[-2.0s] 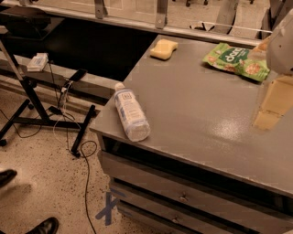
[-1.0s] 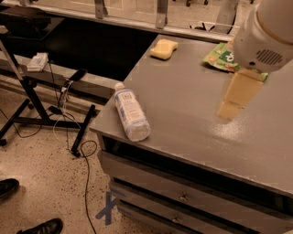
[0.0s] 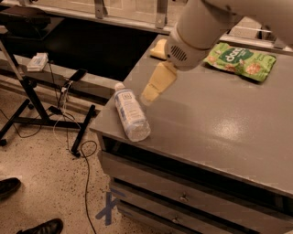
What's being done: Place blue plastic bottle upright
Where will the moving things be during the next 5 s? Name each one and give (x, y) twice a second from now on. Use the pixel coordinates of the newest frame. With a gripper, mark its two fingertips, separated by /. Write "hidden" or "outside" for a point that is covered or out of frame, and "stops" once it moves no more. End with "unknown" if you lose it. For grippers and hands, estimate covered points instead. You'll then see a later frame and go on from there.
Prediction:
clear plastic bottle with blue label: (132, 113) (132, 113) (132, 113) (132, 113) (134, 112) (138, 110) (141, 108) (144, 90) (146, 73) (144, 60) (143, 55)
robot gripper: (145, 103)/(184, 55) (123, 100)/(175, 68) (106, 101)/(167, 78) (100, 109)/(161, 84) (104, 111)/(157, 88) (114, 110)/(153, 91) (125, 108)/(150, 95) (125, 90)/(146, 76) (126, 72)/(142, 58) (124, 58)/(138, 45) (126, 52)/(139, 40)

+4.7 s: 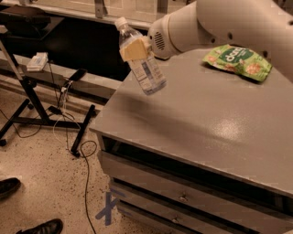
clear plastic bottle with blue label: (141, 58) (144, 53) (140, 53) (134, 55) (133, 55) (133, 58) (132, 63) (130, 69) (129, 73) (130, 75) (132, 76)
robot gripper: (122, 56)/(136, 43) (127, 50)/(141, 38) (125, 52)/(139, 39) (119, 56)/(135, 42) (117, 56)/(134, 41) (118, 58)/(137, 45) (117, 61)/(137, 49) (116, 67)/(135, 55) (115, 71)/(135, 59) (116, 72)/(136, 60) (118, 73)/(139, 60)

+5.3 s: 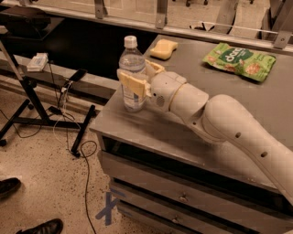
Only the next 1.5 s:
robot gripper: (119, 73)/(140, 60) (128, 78)/(157, 54) (136, 84)/(173, 49) (142, 87)/(185, 45)

